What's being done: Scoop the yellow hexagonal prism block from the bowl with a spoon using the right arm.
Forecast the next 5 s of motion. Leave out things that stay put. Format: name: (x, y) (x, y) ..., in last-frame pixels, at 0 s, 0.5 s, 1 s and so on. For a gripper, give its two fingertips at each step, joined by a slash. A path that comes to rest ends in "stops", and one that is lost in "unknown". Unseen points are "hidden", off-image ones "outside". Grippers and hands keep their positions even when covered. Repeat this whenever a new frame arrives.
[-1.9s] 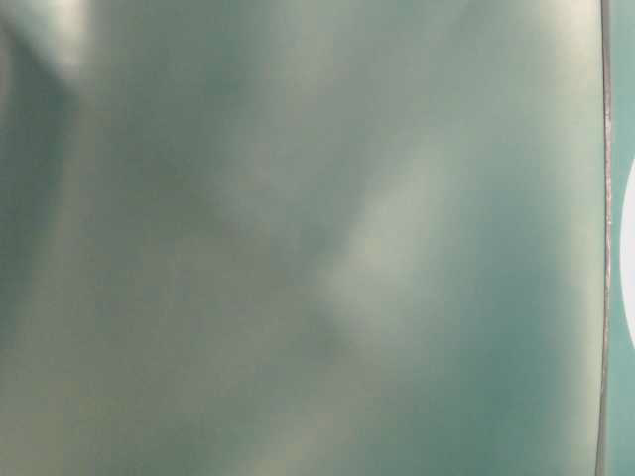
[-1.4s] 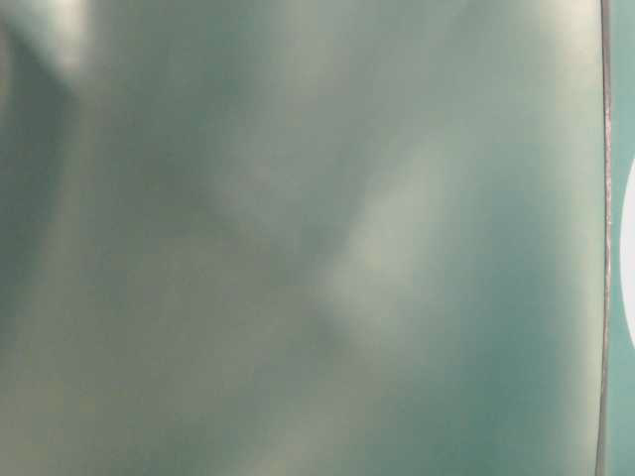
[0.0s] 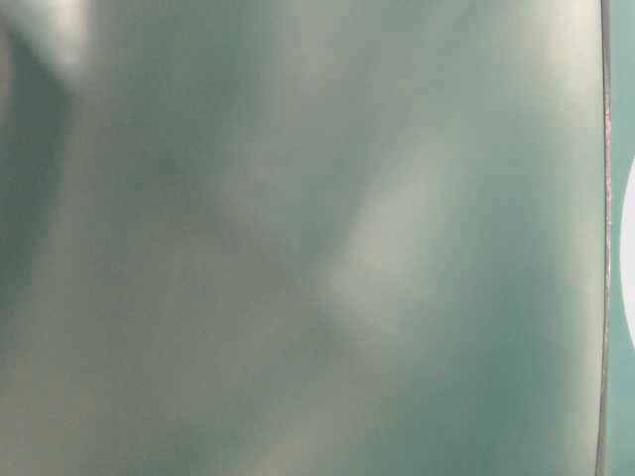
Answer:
red plastic spoon: hidden hidden hidden hidden (623, 84) (589, 131) (599, 137) (613, 133) (607, 125) hidden (610, 139)
robot's right gripper: outside outside outside outside outside (517, 74)/(523, 79) (550, 103)/(550, 105) (584, 124)/(578, 125) outside/(632, 127) outside outside

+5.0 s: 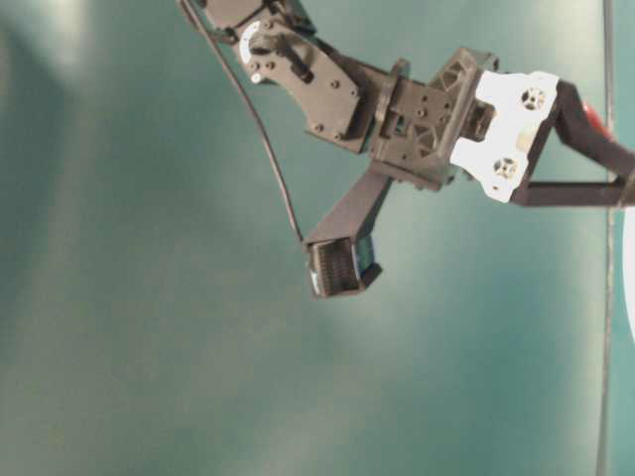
red plastic spoon: (609, 139) (615, 139) hidden hidden hidden (605, 174) (585, 227) (576, 157) (566, 86) hidden hidden
robot's right gripper: outside outside outside outside outside outside/(628, 224) (550, 229)/(549, 221) (503, 175)/(506, 172) outside/(509, 13) outside outside

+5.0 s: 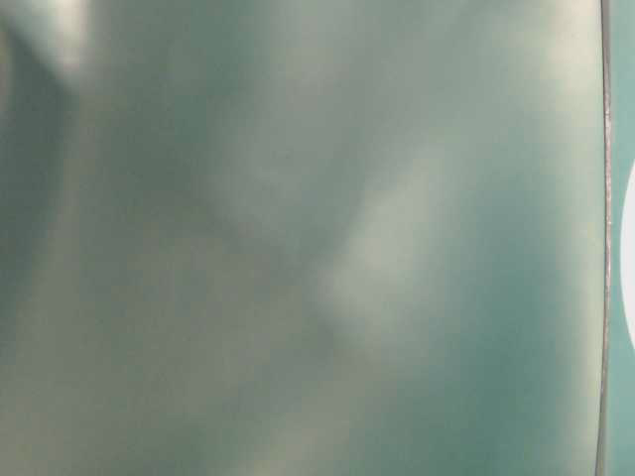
red plastic spoon: hidden hidden hidden hidden hidden hidden hidden hidden (631, 54) (614, 66) (590, 74)
robot's right gripper: outside outside outside outside outside outside outside outside outside outside outside/(511, 7)

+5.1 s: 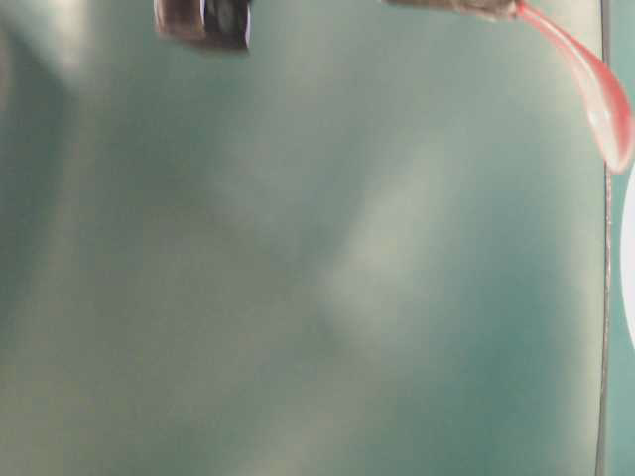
red plastic spoon: (585, 75) (597, 75) (605, 116) (625, 127) hidden hidden (608, 144) (605, 140) (607, 152) (608, 164) (608, 176)
robot's right gripper: (508, 0)/(512, 22) (562, 66)/(556, 85) (573, 110)/(566, 125) (614, 131)/(603, 142) outside/(623, 174) outside/(626, 200) outside outside/(626, 197) outside/(624, 207) (631, 221)/(615, 216) (627, 225)/(611, 220)

